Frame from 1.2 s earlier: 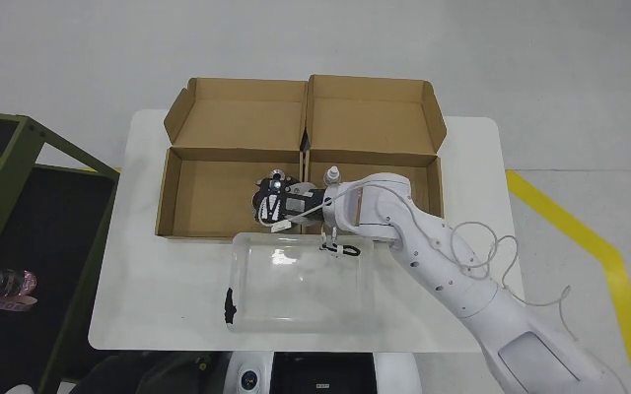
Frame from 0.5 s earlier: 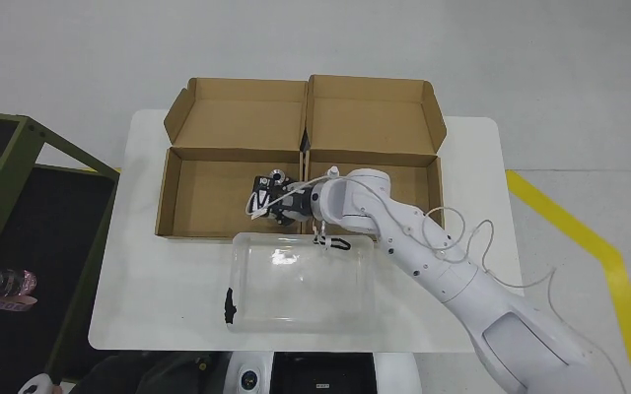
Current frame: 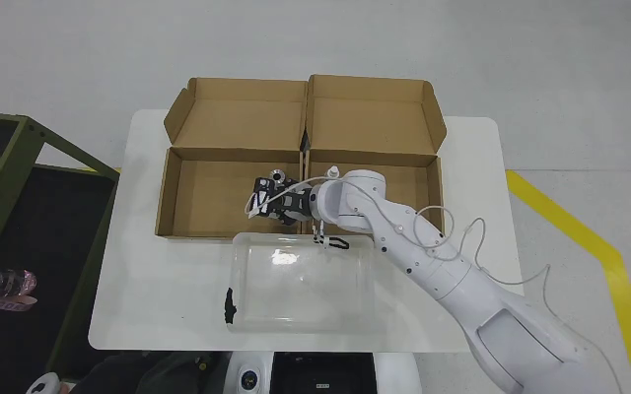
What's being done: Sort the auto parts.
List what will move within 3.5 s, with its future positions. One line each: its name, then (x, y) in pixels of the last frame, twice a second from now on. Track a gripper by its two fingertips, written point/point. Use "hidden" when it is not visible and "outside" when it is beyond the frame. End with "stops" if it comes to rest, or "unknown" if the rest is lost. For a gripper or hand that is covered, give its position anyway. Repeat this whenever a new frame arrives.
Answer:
robot's right gripper: (266, 213)/(271, 189) (267, 215)/(272, 187) (259, 215)/(265, 181) (258, 210)/(267, 169) (288, 223)/(303, 174) (339, 226)/(372, 170) (390, 228)/(440, 183) (425, 238)/(487, 203)

